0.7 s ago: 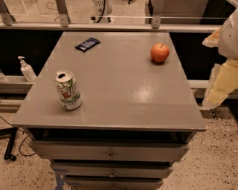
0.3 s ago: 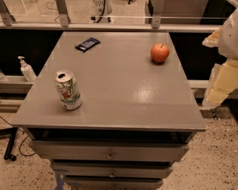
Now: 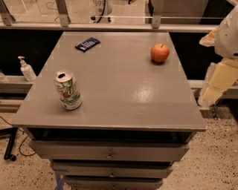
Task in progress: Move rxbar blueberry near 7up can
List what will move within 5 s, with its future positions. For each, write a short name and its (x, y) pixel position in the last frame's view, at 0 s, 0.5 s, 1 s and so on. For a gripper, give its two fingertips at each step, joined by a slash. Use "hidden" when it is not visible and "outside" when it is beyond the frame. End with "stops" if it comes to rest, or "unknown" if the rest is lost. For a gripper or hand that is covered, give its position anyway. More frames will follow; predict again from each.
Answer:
robot gripper: (202, 103)/(200, 43) (174, 96)/(179, 44) (154, 89)/(164, 43) (138, 82)/(151, 41) (122, 75)/(139, 39) (107, 64)/(126, 34) (93, 52)/(114, 29) (84, 49)/(105, 27) (81, 51)/(101, 30) (79, 52)/(97, 34) (79, 50)/(93, 37)

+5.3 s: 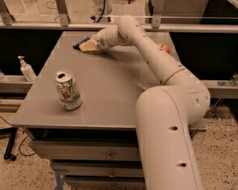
dark blue rxbar blueberry packet: (84, 44) (83, 44) (86, 44) (91, 48) (98, 58) (99, 68) (96, 79) (92, 89) (89, 98) (87, 99) (86, 99)
white and green 7up can: (68, 90) (68, 90) (68, 90) (68, 90) (68, 90) (68, 90) (68, 90) (68, 90) (67, 90) (64, 92) (64, 92)
robot gripper: (80, 48)/(91, 37) (80, 47)/(90, 37) (83, 48)/(93, 37) (90, 52)/(97, 40) (98, 63)/(102, 48) (101, 73)/(100, 56) (101, 84)/(95, 66) (99, 94)/(89, 76) (97, 102)/(83, 84) (96, 103)/(81, 86) (95, 103)/(80, 86)

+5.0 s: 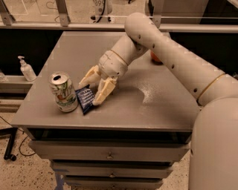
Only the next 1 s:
robot gripper: (95, 103)/(80, 86) (112, 103)/(88, 74) (128, 99)/(103, 59)

